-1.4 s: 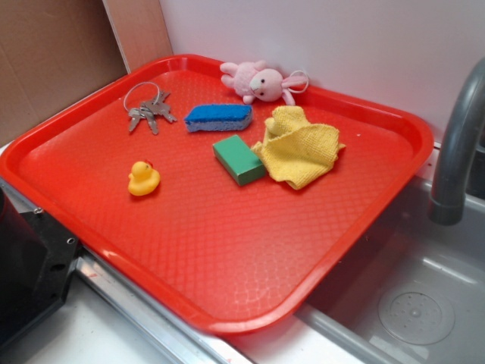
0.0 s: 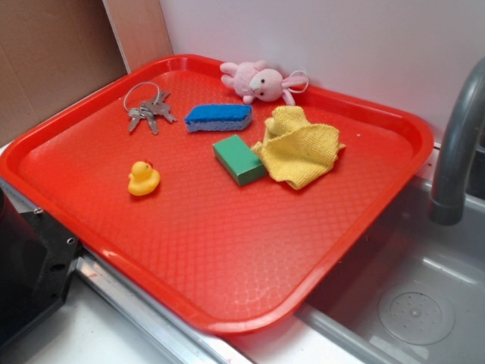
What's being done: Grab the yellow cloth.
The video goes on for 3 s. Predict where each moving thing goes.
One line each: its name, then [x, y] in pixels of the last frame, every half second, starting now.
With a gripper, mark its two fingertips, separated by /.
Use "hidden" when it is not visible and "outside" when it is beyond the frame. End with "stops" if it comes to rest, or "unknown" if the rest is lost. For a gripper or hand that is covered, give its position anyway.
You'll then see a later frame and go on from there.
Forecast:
yellow cloth: [299, 147] [299, 147] [299, 147] [300, 147] [310, 147] [294, 138] [257, 102]
robot's right gripper: outside outside/[45, 13] [121, 37]/[165, 64] [255, 114]/[297, 139] [300, 128]/[326, 145] [287, 136]/[301, 144] [214, 46]/[228, 52]

